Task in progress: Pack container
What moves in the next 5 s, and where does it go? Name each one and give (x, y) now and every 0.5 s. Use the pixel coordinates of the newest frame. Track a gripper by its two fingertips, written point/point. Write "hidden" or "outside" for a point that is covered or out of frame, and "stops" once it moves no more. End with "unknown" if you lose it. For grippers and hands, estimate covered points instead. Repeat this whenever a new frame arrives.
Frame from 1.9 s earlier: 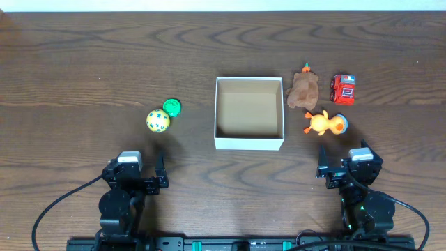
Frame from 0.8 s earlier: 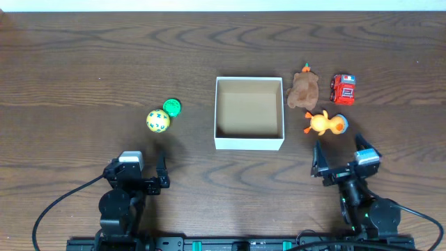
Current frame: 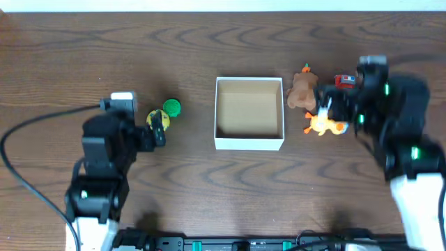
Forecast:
white cardboard box: (249, 113) (249, 113) (249, 113) (249, 113) (249, 113) (247, 107) (245, 102) stops
brown plush capybara: (303, 89) (303, 89) (303, 89) (292, 66) (257, 83) (237, 97) (238, 104) (239, 111) stops
red toy truck: (343, 89) (343, 89) (343, 89) (343, 89) (343, 89) (343, 89) (343, 89) (343, 90) (344, 90) (344, 91) (312, 77)
left gripper: (114, 112)/(158, 112) (96, 110)/(137, 105) (99, 112)/(139, 107) stops
right gripper: (318, 91)/(362, 82) (300, 75)/(340, 75) (302, 82)/(326, 81) (294, 68)/(312, 65) (253, 84)/(272, 80) (226, 98)/(252, 93) (238, 85)/(276, 78) (266, 80)/(305, 76) (296, 84)/(329, 85) (326, 88)/(353, 94) (302, 80)/(327, 81)

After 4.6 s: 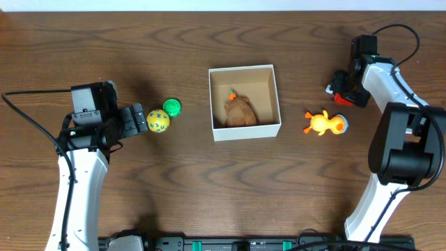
red toy truck: (344, 91) (304, 73) (263, 56) (256, 85) (257, 94) stops
yellow toy duck with blue cap: (326, 123) (326, 123) (326, 123) (326, 123) (326, 123) (326, 123) (326, 123) (303, 108) (261, 83) (233, 89) (229, 93)
right gripper: (332, 89)/(358, 96) (294, 77)/(319, 77) (256, 66)/(280, 59) (246, 84)/(276, 78) (278, 83)/(316, 82) (320, 95)/(355, 105) (315, 123)/(341, 133) (296, 109)/(312, 113) (260, 90)/(274, 84) (232, 89)/(246, 84) (266, 82)/(299, 82)

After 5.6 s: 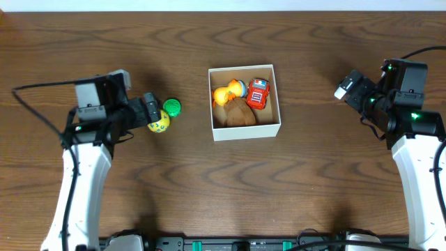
yellow ball with blue marks: (158, 121) (158, 121) (158, 121) (164, 101) (214, 81) (221, 84) stops
left gripper: (110, 102)/(151, 96) (132, 117)/(168, 116) (143, 119)/(164, 118) (148, 100)/(171, 100) (193, 76)/(218, 84) (188, 78)/(220, 87) (149, 91)/(187, 92) (151, 99)/(187, 100) (152, 103)/(187, 105) (154, 104)/(186, 106) (161, 106)/(181, 108)

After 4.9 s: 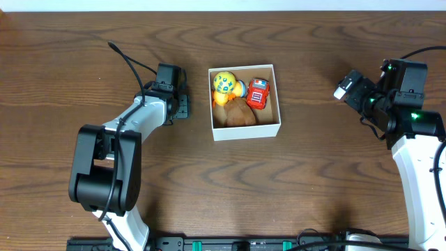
green round plastic toy: hidden hidden hidden (269, 92) (269, 119) stops
left gripper: (162, 106)/(182, 108) (159, 105)/(179, 107) (210, 99)/(229, 104) (228, 93)/(256, 103) (215, 86)/(253, 99) (180, 78)/(225, 88) (145, 97)/(192, 99) (110, 132)/(154, 125) (112, 147)/(154, 140) (116, 151)/(157, 144) (116, 151)/(157, 144)

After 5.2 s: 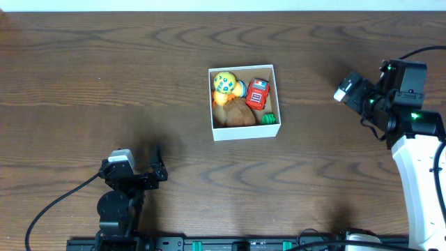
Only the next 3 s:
right gripper: (340, 90)/(374, 107) (338, 119)/(377, 127) (335, 143)/(378, 144) (334, 146)/(375, 147) stops

